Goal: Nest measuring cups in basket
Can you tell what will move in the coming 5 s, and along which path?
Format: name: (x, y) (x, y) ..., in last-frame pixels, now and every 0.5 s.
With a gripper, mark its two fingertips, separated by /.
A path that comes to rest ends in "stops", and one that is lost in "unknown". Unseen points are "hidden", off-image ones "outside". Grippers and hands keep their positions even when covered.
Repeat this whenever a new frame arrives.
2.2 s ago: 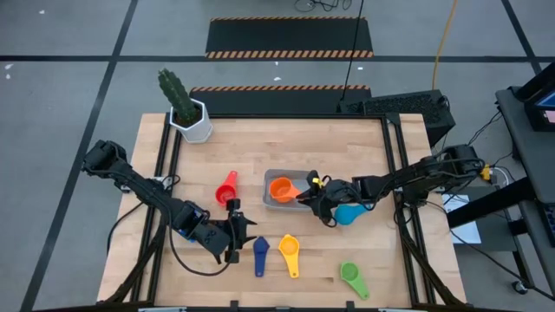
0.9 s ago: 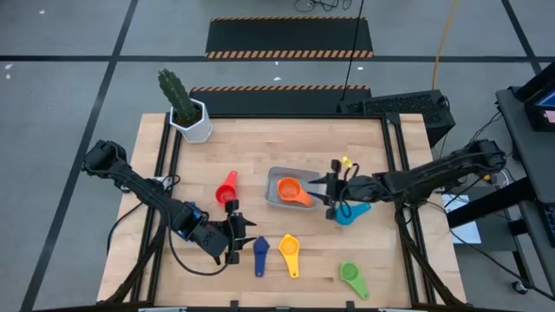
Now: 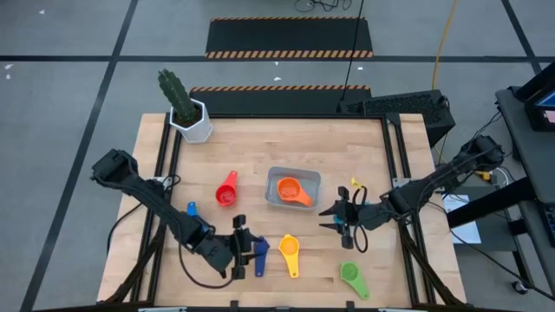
bright blue measuring cup: (194, 221) (194, 221) (194, 221) (194, 221) (194, 221) (194, 221) (194, 221) hidden (197, 237) (198, 249) (200, 244)
robot's left gripper: (263, 243)/(263, 255) (270, 259)/(270, 271) (276, 265)/(276, 277) (281, 255)/(281, 268) (276, 251)/(276, 263) (231, 228)/(233, 239) (192, 216)/(202, 222) (180, 204)/(190, 208) (186, 212)/(195, 216) (211, 222)/(219, 228) (220, 247)/(224, 258)
robot's right gripper: (319, 224)/(319, 215) (324, 236)/(324, 227) (344, 221)/(346, 213) (361, 202)/(365, 195) (368, 209)/(371, 202) (362, 216)/(366, 209) (362, 216)/(364, 209) (361, 218)/(363, 211) stops

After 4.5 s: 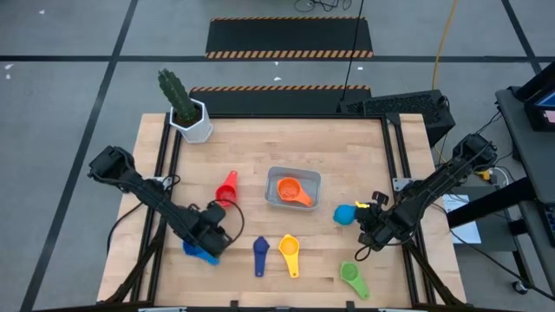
bright blue measuring cup: (198, 250) (200, 244) (201, 242) (201, 243) (202, 239) (208, 231) (237, 209) (267, 201) (282, 203) (285, 206) (285, 209)
robot's left gripper: (212, 222)/(219, 229) (219, 249)/(223, 260) (209, 247)/(213, 258) (204, 243)/(210, 258) (207, 241)/(209, 247) (214, 238)/(215, 239) (249, 212)/(249, 212) (279, 205)/(279, 205) (293, 213)/(294, 213) (297, 212)/(297, 213) (295, 214)/(297, 218)
robot's right gripper: (360, 220)/(362, 213) (357, 220)/(359, 213) (351, 221)/(353, 213) (342, 227)/(343, 219) (331, 236)/(331, 227) (325, 230)/(326, 221) (300, 239)/(302, 229) (282, 236)/(285, 227) (281, 236)/(284, 227) (285, 227)/(288, 220) (289, 224)/(289, 223)

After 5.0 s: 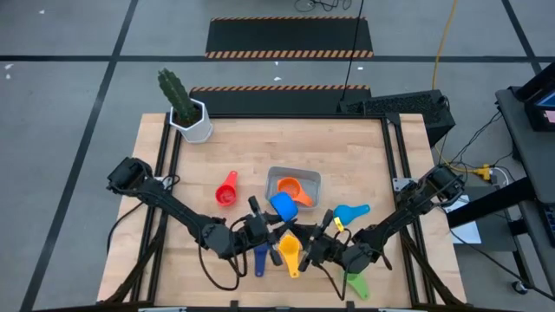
bright blue measuring cup: (285, 209) (292, 220) (299, 231) (299, 236) stops
robot's left gripper: (295, 214)/(297, 218) (288, 221)/(291, 234) (272, 232)/(274, 244) (278, 229)/(280, 248) (280, 231)/(281, 244) (283, 233)/(283, 242) stops
robot's right gripper: (289, 224)/(289, 223) (306, 226)/(306, 226) (319, 238)/(319, 238) (318, 246)/(318, 246) (319, 247)/(319, 247) (318, 247)/(318, 247) (320, 247)/(320, 247) stops

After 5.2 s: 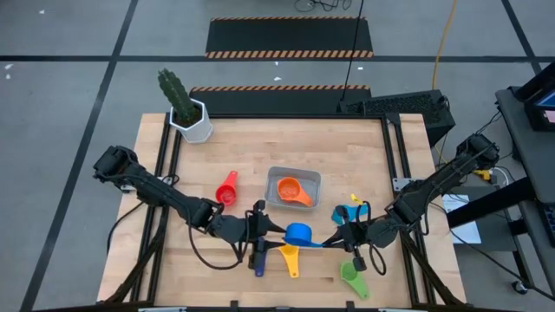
bright blue measuring cup: (302, 237) (302, 236) (300, 231) (293, 223) (304, 217) (313, 210) (317, 207) (319, 208) (320, 208) (320, 212) (312, 203)
robot's left gripper: (286, 232)/(285, 244) (286, 236)/(286, 238) (284, 235)/(284, 235) (274, 223)/(274, 223) (282, 213)/(282, 214) (295, 208)/(295, 208) (297, 207)/(297, 207) (300, 203)/(300, 203) (301, 202)/(301, 202) (299, 199)/(301, 201) (291, 193)/(291, 200)
robot's right gripper: (323, 246)/(323, 246) (323, 246)/(323, 246) (323, 245)/(321, 234) (331, 221)/(331, 205) (333, 210)/(334, 201) (336, 214)/(337, 209) (336, 219)/(337, 214) (335, 217)/(336, 213) (335, 217)/(336, 216) (336, 216)/(336, 216) (326, 207)/(326, 207)

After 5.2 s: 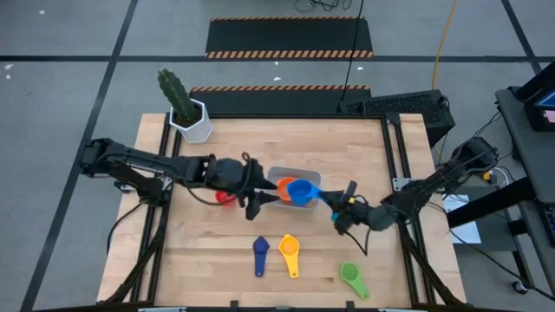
bright blue measuring cup: (305, 192) (299, 188) (295, 185) (295, 185) (295, 185) stops
robot's right gripper: (318, 194)/(318, 194) (306, 187)/(306, 187) (302, 185)/(302, 185) (302, 185)/(302, 184) (303, 187)/(303, 184) (303, 190)/(303, 184) (301, 194)/(301, 188) (298, 200)/(299, 190) (303, 200)/(307, 185) (298, 202)/(303, 188) (296, 201)/(303, 187)

